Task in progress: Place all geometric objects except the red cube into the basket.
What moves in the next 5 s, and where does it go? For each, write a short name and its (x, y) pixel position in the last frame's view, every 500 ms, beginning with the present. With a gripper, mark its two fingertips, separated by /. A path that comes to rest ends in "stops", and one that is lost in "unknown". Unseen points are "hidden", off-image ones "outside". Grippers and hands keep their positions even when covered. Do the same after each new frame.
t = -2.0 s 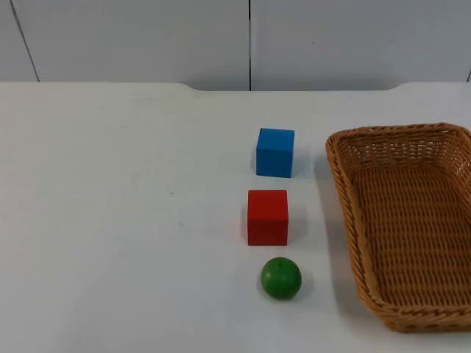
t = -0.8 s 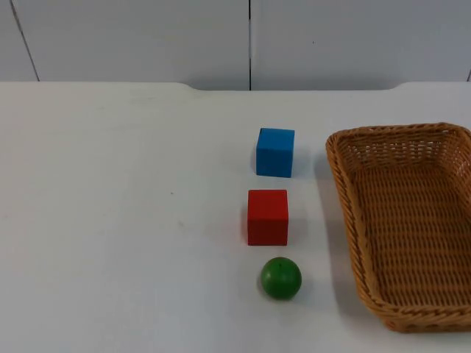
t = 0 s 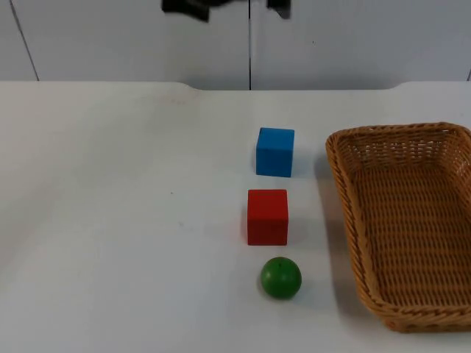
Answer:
blue cube: (275, 152) (275, 152) (275, 152) (267, 150) (264, 109) (263, 41) (290, 33) (357, 112) (424, 192) (446, 206) (451, 205)
left gripper: (205, 20)/(285, 17) (245, 134)/(319, 140) (235, 135)/(307, 144) (241, 147)/(290, 154) outside outside outside outside (426, 220)/(447, 193) outside outside

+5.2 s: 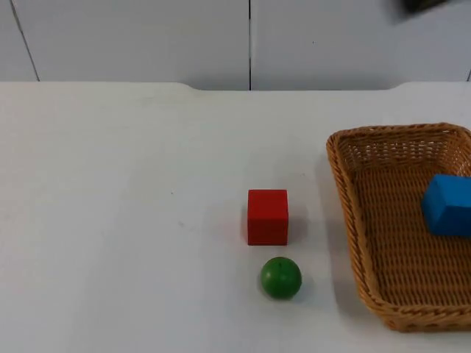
green ball: (281, 278) (281, 278) (281, 278) (281, 278) hidden hidden hidden hidden (413, 252) (402, 253) (401, 254)
right gripper: outside (258, 290)/(296, 234) (266, 315)/(305, 255) (272, 322)/(308, 263) (286, 264)/(304, 235) (349, 269)/(366, 240) (412, 273)/(427, 244) (437, 267)/(461, 228) outside outside outside

